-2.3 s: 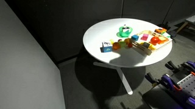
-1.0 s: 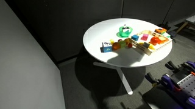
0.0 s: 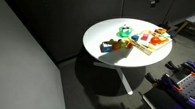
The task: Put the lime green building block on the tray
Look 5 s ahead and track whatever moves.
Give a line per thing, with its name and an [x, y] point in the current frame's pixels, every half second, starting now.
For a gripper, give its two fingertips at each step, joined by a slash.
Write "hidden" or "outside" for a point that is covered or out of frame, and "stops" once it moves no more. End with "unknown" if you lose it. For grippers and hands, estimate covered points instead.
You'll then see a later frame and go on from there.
gripper: [158, 3]/[153, 8] [146, 9]/[141, 14] [137, 18]/[131, 22] [134, 24]/[127, 28] [134, 23]/[127, 27] [134, 23]/[127, 27] [134, 27]/[127, 32] [131, 32]/[124, 36] [130, 37]/[123, 41] [129, 40]/[123, 44] [128, 42]/[121, 46]

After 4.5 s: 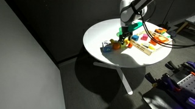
lime green block: [122, 44] [122, 44] [122, 44] [122, 44] [122, 44] [122, 43] [124, 39] [129, 35] [135, 32] [140, 30] [145, 28]
gripper: [129, 40]/[123, 44] [128, 42]/[122, 46] [126, 42]/[119, 46] [126, 41]/[119, 44] [125, 42]/[120, 44] [124, 41]/[120, 42] [127, 37]/[122, 38] [132, 33]/[127, 34] [137, 31]/[133, 32] [143, 28]/[138, 30] [149, 27]/[143, 28]

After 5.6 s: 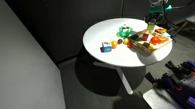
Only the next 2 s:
lime green block: [151, 26] [151, 35] [151, 37] stops
gripper: [154, 26]/[148, 26] [157, 24]/[147, 25] [154, 23]/[144, 24] [155, 22]/[146, 24] [157, 19]/[147, 22]

